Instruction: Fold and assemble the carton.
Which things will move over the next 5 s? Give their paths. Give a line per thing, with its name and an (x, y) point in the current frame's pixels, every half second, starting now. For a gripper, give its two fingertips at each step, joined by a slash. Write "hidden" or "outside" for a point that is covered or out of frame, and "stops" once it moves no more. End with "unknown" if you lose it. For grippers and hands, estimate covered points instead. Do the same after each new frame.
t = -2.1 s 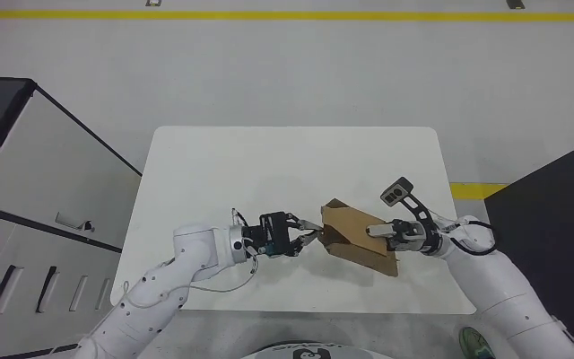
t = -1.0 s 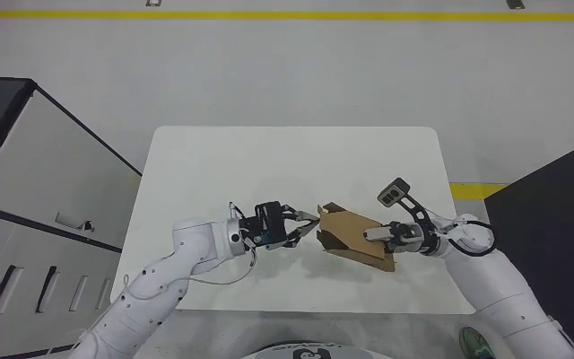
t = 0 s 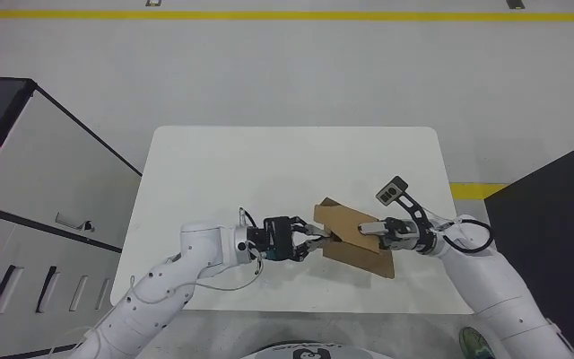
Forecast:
brown cardboard carton: (355, 238) (352, 240) (356, 238) (359, 237) (360, 230) (361, 223) (361, 215) (358, 205) (354, 202) (351, 207) (350, 211)
robot's left gripper: (332, 234)/(333, 235) (336, 240)/(336, 241) (327, 225)/(327, 225) (326, 221)/(326, 221) (320, 213)/(320, 214) (305, 225)/(305, 225) (302, 228)/(302, 228) (304, 223)/(305, 224) (313, 216)/(313, 217) (319, 217)/(319, 217) (323, 222)/(323, 222)
robot's right gripper: (356, 232)/(356, 232) (353, 235)/(353, 235) (360, 233)/(360, 234) (364, 234)/(364, 234) (368, 229)/(368, 229) (364, 227)/(363, 227) (366, 218)/(365, 218) (361, 199)/(361, 199) (354, 199)/(354, 200) (351, 209)/(351, 209) (350, 213)/(350, 213)

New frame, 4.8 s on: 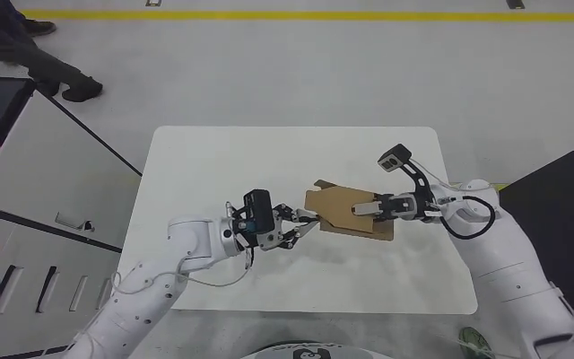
robot's left gripper: (320, 219)/(320, 219) (323, 219)/(323, 220) (327, 221)/(328, 222) (328, 220)/(328, 221) (331, 225)/(331, 225) (326, 221)/(326, 222) (332, 229)/(332, 229) (325, 217)/(325, 218) (303, 192)/(303, 193) (310, 200)/(310, 201) (314, 205)/(314, 206)

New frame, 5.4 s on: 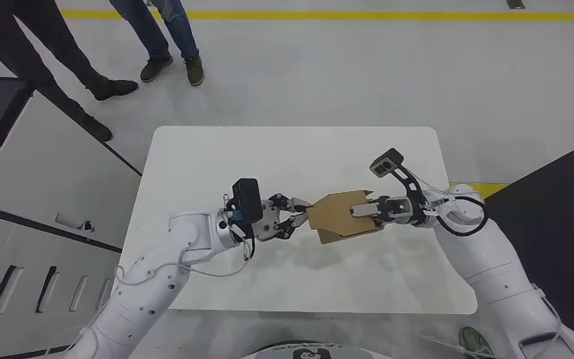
robot's left gripper: (317, 207)/(317, 207) (326, 213)/(326, 214) (327, 214)/(327, 215) (325, 211)/(325, 212) (326, 213)/(326, 213) (324, 210)/(324, 210) (319, 204)/(319, 204) (311, 207)/(311, 207) (310, 201)/(310, 202) (315, 203)/(315, 203) (316, 206)/(316, 207)
robot's right gripper: (349, 214)/(348, 215) (345, 215)/(345, 216) (343, 219)/(343, 219) (344, 219)/(344, 219) (343, 220)/(343, 220) (345, 217)/(344, 217) (350, 212)/(350, 212) (357, 203)/(356, 203) (362, 194)/(361, 195) (355, 196)/(355, 196) (345, 206)/(344, 206)

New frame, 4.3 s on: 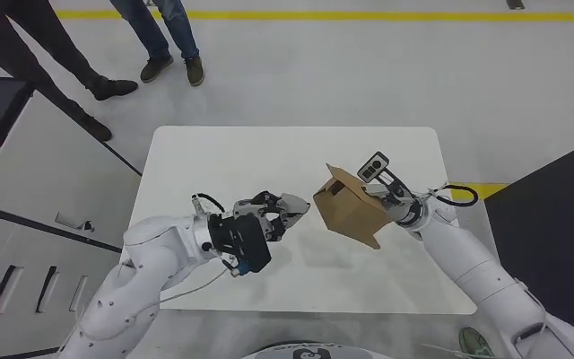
brown cardboard carton: (352, 207) (347, 213) (343, 218) (344, 221) (347, 226) (349, 231) (351, 234) (352, 238) stops
robot's left gripper: (310, 203)/(310, 203) (315, 206)/(315, 207) (319, 207)/(319, 208) (326, 213)/(326, 213) (334, 223)/(333, 224) (337, 229)/(337, 229) (340, 233)/(340, 234) (343, 238)/(343, 239) (342, 238)/(342, 239) (345, 241)/(345, 241) (345, 244)/(344, 244)
robot's right gripper: (360, 194)/(359, 194) (349, 204)/(348, 204) (344, 206)/(343, 206) (345, 209)/(345, 209) (346, 214)/(345, 214) (348, 216)/(347, 217) (348, 220)/(348, 221) (349, 224)/(349, 224) stops

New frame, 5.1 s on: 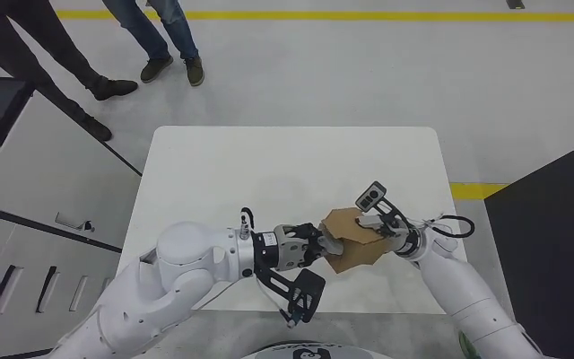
brown cardboard carton: (356, 240) (362, 226) (365, 216) (366, 216) (367, 219) (373, 220) (374, 222) (374, 223) (374, 223) (374, 221) (372, 217)
robot's left gripper: (343, 240)/(342, 241) (336, 234)/(336, 235) (340, 213)/(340, 214) (345, 213)/(345, 213) (345, 210)/(345, 211) (348, 214)/(348, 214) (357, 227)/(357, 228) stops
robot's right gripper: (354, 225)/(353, 226) (366, 218)/(365, 219) (368, 206)/(367, 206) (363, 209)/(363, 209) (366, 214)/(365, 214) (376, 211)/(376, 211) (376, 215)/(376, 216) (376, 217)/(375, 217) (376, 217)/(375, 217) (376, 217)/(375, 217) (377, 209)/(376, 209)

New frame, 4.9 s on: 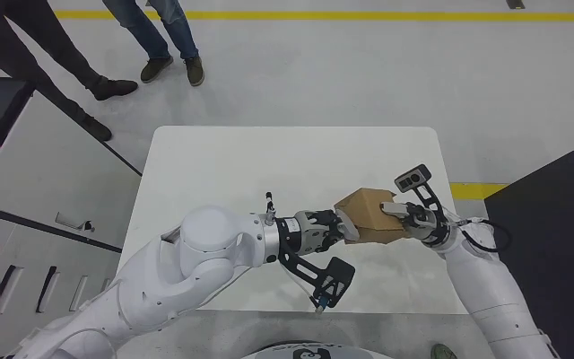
brown cardboard carton: (372, 216) (372, 218) (372, 220) (374, 221) (375, 221) (375, 221) (375, 220) (378, 216) (383, 214) (383, 207) (383, 201)
robot's left gripper: (357, 227)/(357, 227) (358, 226)/(358, 226) (357, 224)/(357, 225) (361, 225)/(361, 226) (363, 227)/(362, 228) (364, 228)/(364, 228) (366, 228)/(366, 228) (364, 219)/(364, 220) (370, 209)/(355, 230) (341, 188)/(326, 257) (313, 167)/(319, 253)
robot's right gripper: (377, 209)/(376, 210) (375, 211)/(374, 211) (376, 214)/(375, 214) (375, 216)/(375, 216) (377, 216)/(376, 216) (376, 217)/(375, 217) (375, 218)/(374, 218) (384, 210)/(383, 210) (389, 209)/(388, 209) (384, 202)/(383, 202) (383, 201)/(382, 201)

